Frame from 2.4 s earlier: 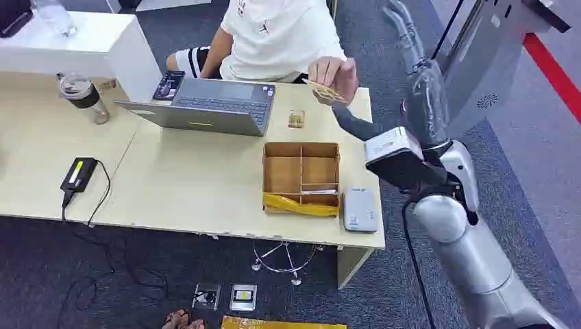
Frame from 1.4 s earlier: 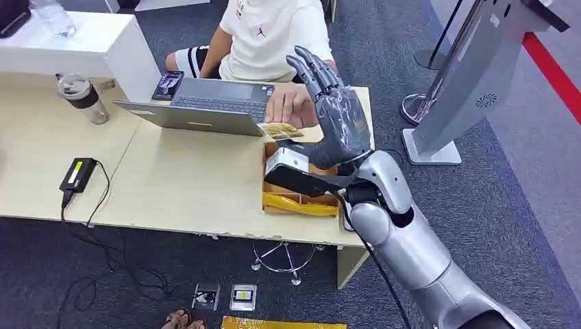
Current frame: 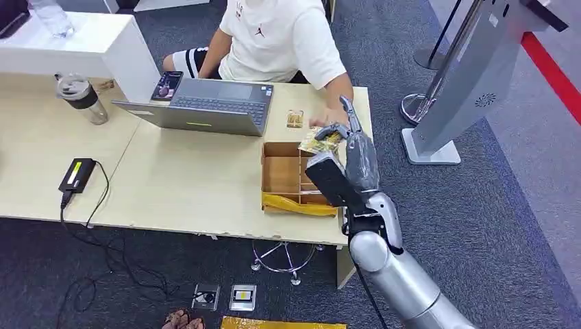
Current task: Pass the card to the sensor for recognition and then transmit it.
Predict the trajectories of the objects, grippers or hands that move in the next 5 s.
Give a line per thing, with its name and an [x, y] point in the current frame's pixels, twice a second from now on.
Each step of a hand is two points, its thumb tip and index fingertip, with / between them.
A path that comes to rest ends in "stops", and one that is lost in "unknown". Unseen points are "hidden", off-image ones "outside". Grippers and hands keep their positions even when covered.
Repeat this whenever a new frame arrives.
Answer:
gold patterned card: [320, 142] [332, 163] [345, 184] [357, 192] [369, 196] [363, 214] [368, 210] [388, 145] [356, 122] [324, 99] [320, 96]
robot hand: [325, 150]/[317, 137] [339, 169]/[335, 159] [354, 188]/[354, 180] [365, 196]/[367, 189] [375, 202]/[378, 194] [371, 220]/[374, 213] [374, 215]/[378, 208] [386, 159]/[390, 142] [353, 133]/[355, 117] [320, 107]/[319, 93] [320, 105]/[322, 82]
human hand on the right: [315, 124]/[310, 126] [314, 130]/[312, 135] [313, 136]/[315, 145] [326, 138]/[329, 147] [342, 139]/[347, 147] [341, 143]/[347, 150] [341, 144]/[348, 151] [338, 120]/[338, 133] [320, 106]/[311, 123] [303, 92]/[285, 113] [308, 89]/[286, 103]

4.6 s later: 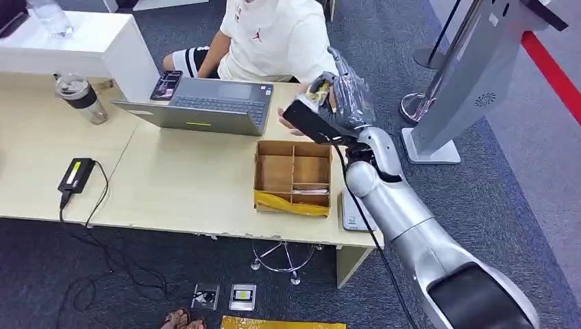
gold patterned card: [318, 95] [304, 89] [252, 68] [291, 111] [298, 106] [303, 97] [299, 98] [300, 105] stops
robot hand: [313, 102]/[312, 88] [326, 110]/[337, 82] [359, 136]/[401, 95] [374, 165]/[414, 134] [319, 189]/[345, 130] [273, 226]/[278, 159] [285, 216]/[295, 163] [290, 214]/[305, 164] [299, 208]/[314, 156] [300, 207]/[313, 158] [303, 205]/[313, 161]
human hand on the right: [300, 89]/[280, 111] [295, 85]/[276, 97] [252, 78]/[244, 84] [288, 103]/[282, 115] [291, 85]/[286, 102] [281, 89]/[276, 104] [297, 90]/[288, 110] [297, 100]/[296, 109] [296, 102]/[297, 111] [292, 101]/[290, 113] [289, 100]/[285, 115]

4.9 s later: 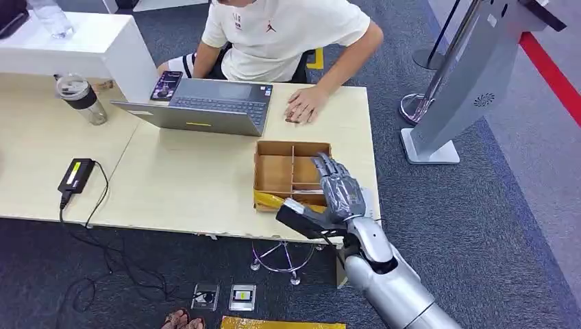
gold patterned card: [310, 192] [310, 192] [310, 192] [310, 192] [310, 192] [309, 192] [314, 143] [310, 109] [258, 127] [253, 141] [250, 121]
robot hand: [301, 205]/[312, 159] [309, 204]/[317, 167] [317, 202]/[322, 176] [319, 200]/[320, 185] [319, 197]/[319, 190] [317, 195]/[317, 189] [331, 152]/[332, 146] [334, 122]/[332, 116] [278, 135]/[277, 128] [267, 148]/[266, 141] [342, 153]/[366, 144]
human hand on the right: [290, 100]/[285, 115] [289, 100]/[286, 115] [289, 99]/[287, 114] [288, 100]/[287, 114] [289, 100]/[287, 115] [286, 92]/[285, 108] [297, 84]/[284, 112] [296, 74]/[281, 111] [269, 98]/[260, 124] [257, 128]/[245, 126] [257, 114]/[246, 112]

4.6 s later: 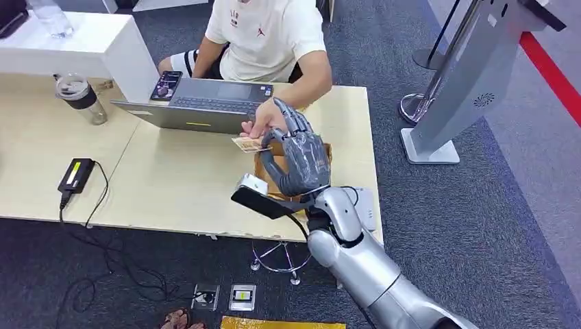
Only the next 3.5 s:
gold patterned card: [251, 144] [250, 116] [248, 87] [275, 107] [304, 176] [310, 191] stops
robot hand: [264, 151]/[264, 144] [362, 154]/[391, 144] [460, 157]/[518, 145] [490, 205]/[547, 214] outside outside outside outside
human hand on the right: [255, 134]/[242, 126] [257, 109]/[247, 109] [259, 84]/[251, 91] [287, 93]/[280, 104] [303, 169]/[302, 179] [298, 161]/[297, 171] [286, 131]/[286, 143] [277, 107]/[277, 120]
human hand on the left: outside outside outside outside [240, 70]/[236, 75] [239, 72]/[234, 79] [239, 74]/[232, 84] [239, 76]/[231, 88]

